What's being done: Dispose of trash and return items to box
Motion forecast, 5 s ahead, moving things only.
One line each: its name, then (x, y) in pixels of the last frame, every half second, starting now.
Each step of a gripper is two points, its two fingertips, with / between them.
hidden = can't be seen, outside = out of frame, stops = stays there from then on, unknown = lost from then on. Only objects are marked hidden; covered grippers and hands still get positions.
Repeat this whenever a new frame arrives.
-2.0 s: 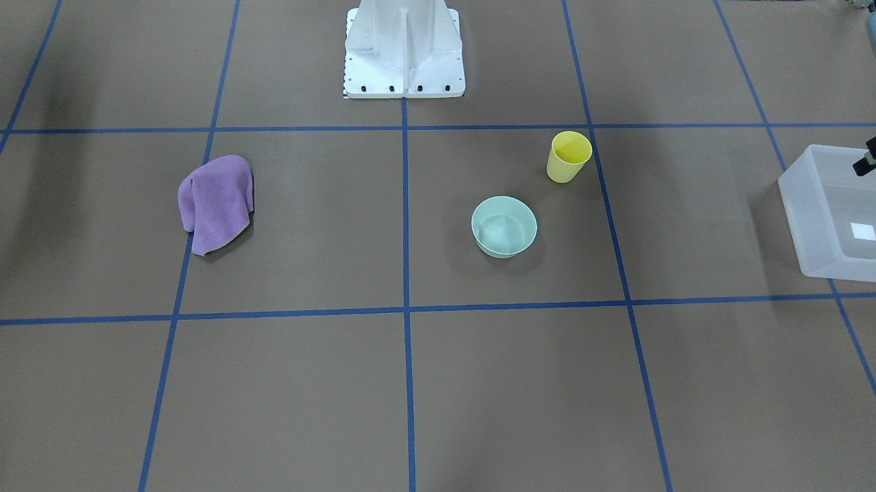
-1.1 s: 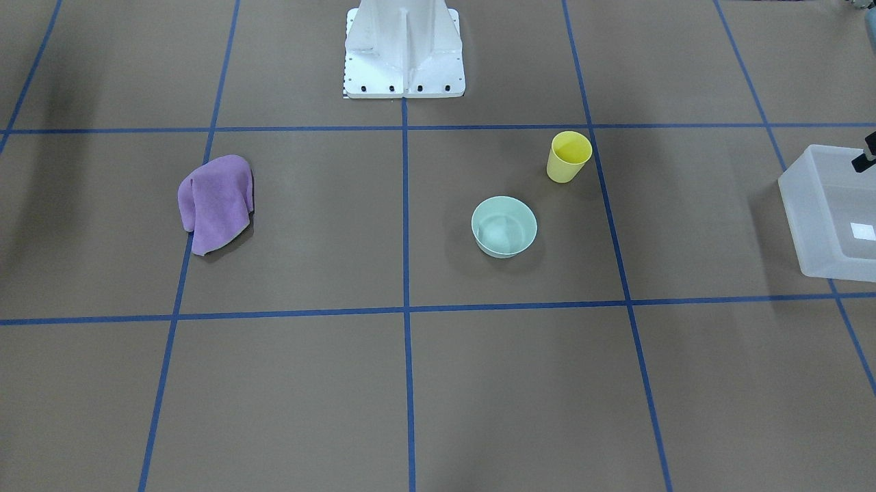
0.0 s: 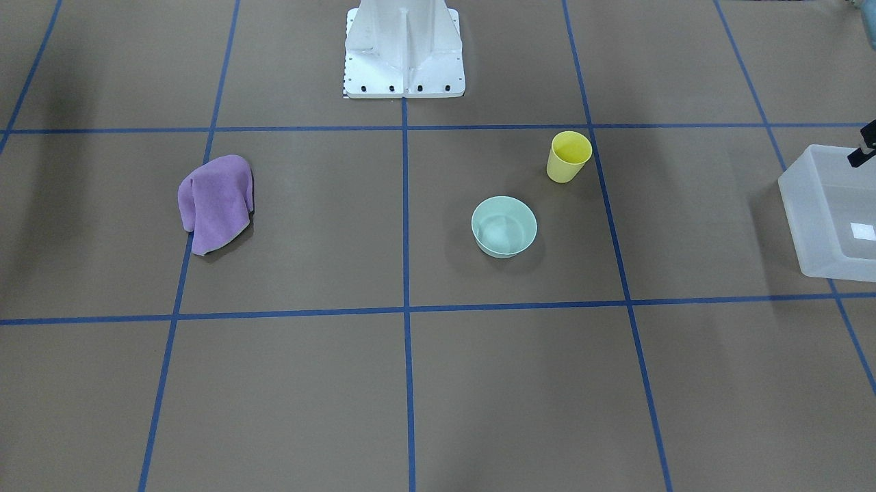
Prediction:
yellow cup: (568, 157) (568, 157) (568, 157) (568, 157) (568, 157) (585, 155) (607, 153) (630, 151) (699, 162) (790, 179) (848, 196)
robot's left gripper: outside/(832, 175) (802, 193)/(759, 186) (720, 184)/(677, 179) (639, 159)/(598, 156) (606, 154)/(567, 151) (595, 161)/(560, 159) (578, 152)/(576, 152) (623, 152)/(622, 152) (711, 169)/(710, 169) (804, 192)/(803, 192) (870, 204)/(869, 204)
robot's right gripper: outside outside outside (44, 158)/outside (48, 160)/outside (53, 160)/outside (102, 171)/(47, 170) (166, 178)/(114, 177) (214, 183)/(166, 179) (222, 185)/(181, 181) (192, 180)/(188, 180)

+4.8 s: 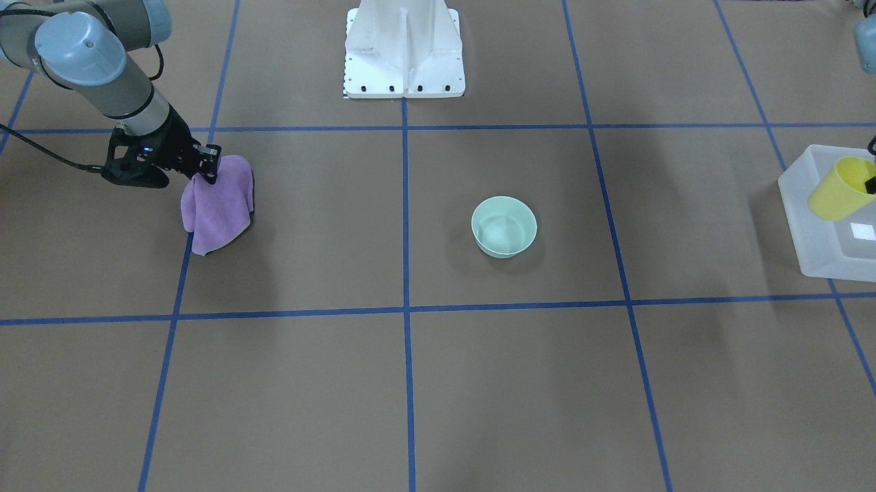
yellow cup: (842, 189) (855, 204) (869, 220) (866, 230) (864, 238) stops
robot's left gripper: (847, 201)/(845, 201) outside outside outside (861, 244)/(860, 244) (871, 255)/(839, 248) (873, 227)/(824, 223) (699, 195)/(653, 200) (585, 194)/(542, 201) (554, 214)/(513, 223) (534, 222)/(508, 229)
robot's right gripper: (214, 182)/(195, 180) (132, 177)/(131, 177) outside outside outside outside outside outside outside outside outside

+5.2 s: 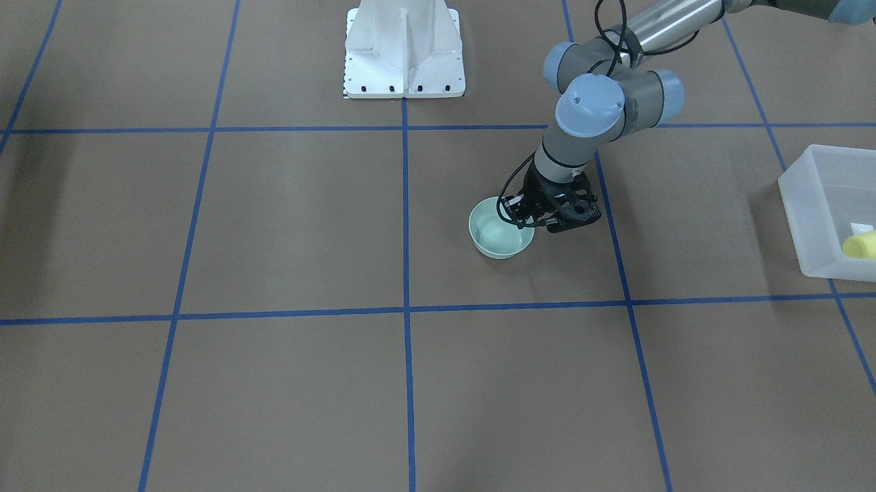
mint green bowl: (501, 228) (563, 227) (668, 222) (827, 209) hidden hidden hidden hidden hidden hidden hidden
robot's left gripper: (525, 224)/(512, 227) (547, 227)/(546, 227) (693, 228)/(692, 229) (859, 222)/(857, 222) outside outside outside outside outside outside outside
robot's right gripper: outside outside outside (36, 190)/outside (58, 188)/outside (58, 187)/outside (58, 186)/outside (59, 184)/outside (57, 184)/outside (14, 168)/outside outside

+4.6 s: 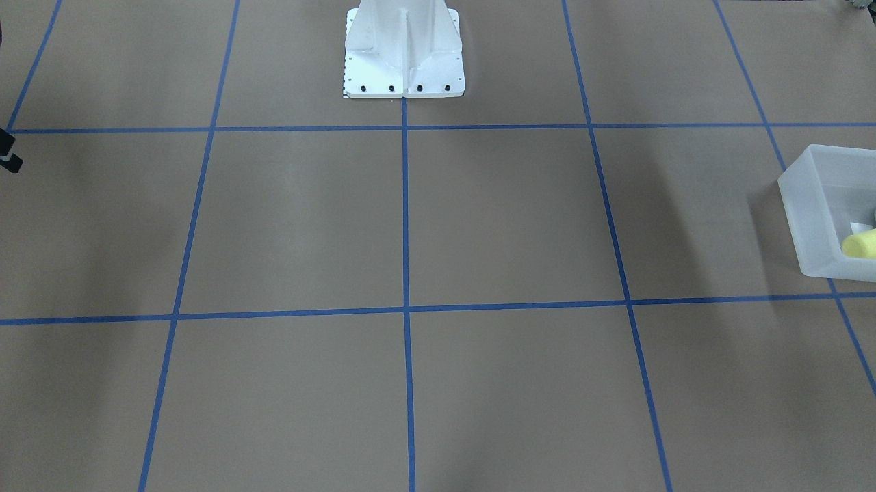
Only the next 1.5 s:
robot's left gripper: outside outside/(871, 188) outside/(859, 157) outside/(853, 150)

